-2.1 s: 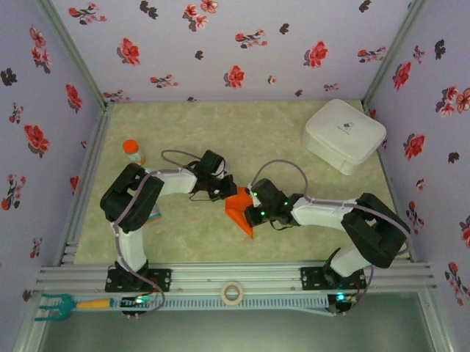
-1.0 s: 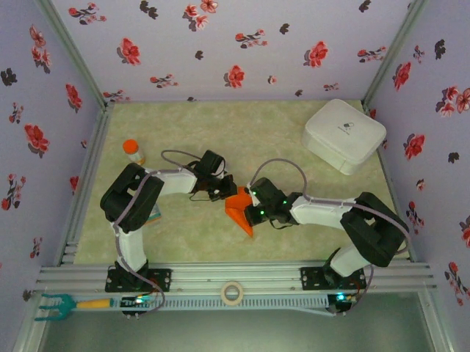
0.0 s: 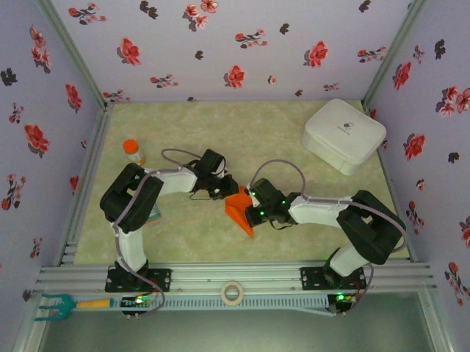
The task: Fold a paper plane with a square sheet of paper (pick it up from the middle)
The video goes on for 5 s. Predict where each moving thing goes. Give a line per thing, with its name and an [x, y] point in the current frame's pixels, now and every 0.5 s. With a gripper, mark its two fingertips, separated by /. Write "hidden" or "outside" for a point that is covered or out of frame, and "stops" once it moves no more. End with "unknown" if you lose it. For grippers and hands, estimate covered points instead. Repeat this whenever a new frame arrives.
robot's left gripper: [236, 194]/[238, 193] [236, 186]/[236, 186] [243, 206]/[243, 206] [240, 211]/[240, 211] stops
robot's right gripper: [249, 215]/[249, 215] [248, 215]/[249, 215] [248, 215]/[248, 215] [248, 215]/[248, 215] [248, 215]/[249, 215] [241, 205]/[245, 205] [237, 224]/[238, 224] [242, 228]/[242, 228] [246, 231]/[247, 231] [253, 236]/[253, 236] [242, 220]/[243, 220]

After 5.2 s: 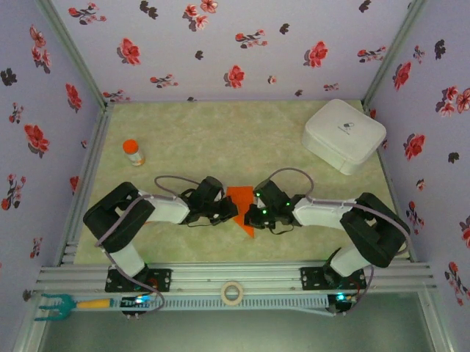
robot's left gripper: [238, 214]/[238, 214] [240, 214]/[240, 214] [240, 214]/[240, 214] [242, 213]/[242, 213] [238, 215]/[238, 215] [226, 209]/[226, 209] [231, 206]/[231, 206] [237, 212]/[238, 212] [238, 212]/[238, 212] [238, 212]/[238, 212] [226, 211]/[226, 211]
robot's right gripper: [246, 222]/[246, 222] [250, 225]/[250, 225] [246, 224]/[247, 224] [247, 225]/[248, 225] [247, 225]/[248, 225] [247, 224]/[247, 224] [247, 224]/[247, 225] [249, 225]/[249, 225] [248, 226]/[248, 227] [260, 237]/[261, 237] [259, 216]/[265, 218]

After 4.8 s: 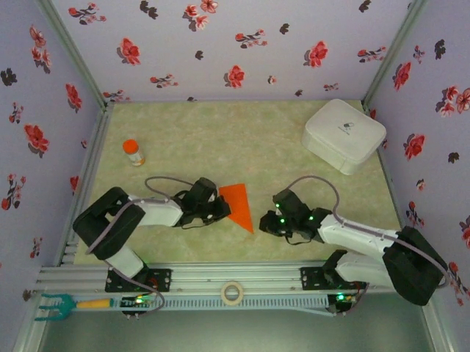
robot's left gripper: [230, 212]/[230, 212] [220, 205]/[224, 203] [206, 202]/[212, 198] [204, 204]/[211, 200] [205, 207]/[213, 203] [206, 208]/[214, 204] [210, 202]/[218, 197] [216, 199]/[223, 194] [223, 192]/[223, 192] stops
robot's right gripper: [261, 226]/[264, 227] [253, 212]/[261, 214] [246, 212]/[254, 214] [244, 209]/[252, 211] [241, 205]/[248, 207] [241, 211]/[243, 211] [243, 208]/[244, 208] [245, 206]/[245, 207] [246, 208]/[251, 210] [251, 208]/[261, 204] [246, 212]/[256, 205]

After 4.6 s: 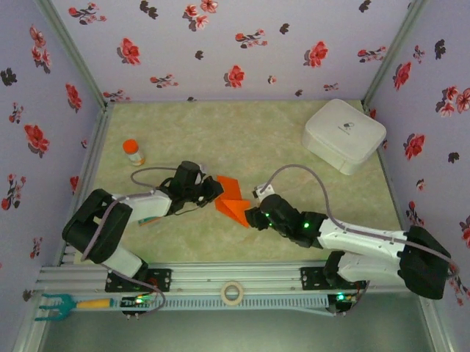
robot's left gripper: [224, 191]/[224, 191] [224, 192]/[226, 190] [225, 192]/[227, 189] [225, 192]/[227, 189] [225, 192]/[227, 189] [222, 192]/[226, 188] [210, 189]/[218, 183] [210, 190]/[217, 184] [217, 193]/[219, 191] [231, 193]/[232, 192] [234, 193]/[235, 193]
robot's right gripper: [249, 210]/[259, 205] [245, 214]/[255, 206] [239, 220]/[248, 211] [238, 217]/[245, 209] [239, 212]/[242, 210] stops

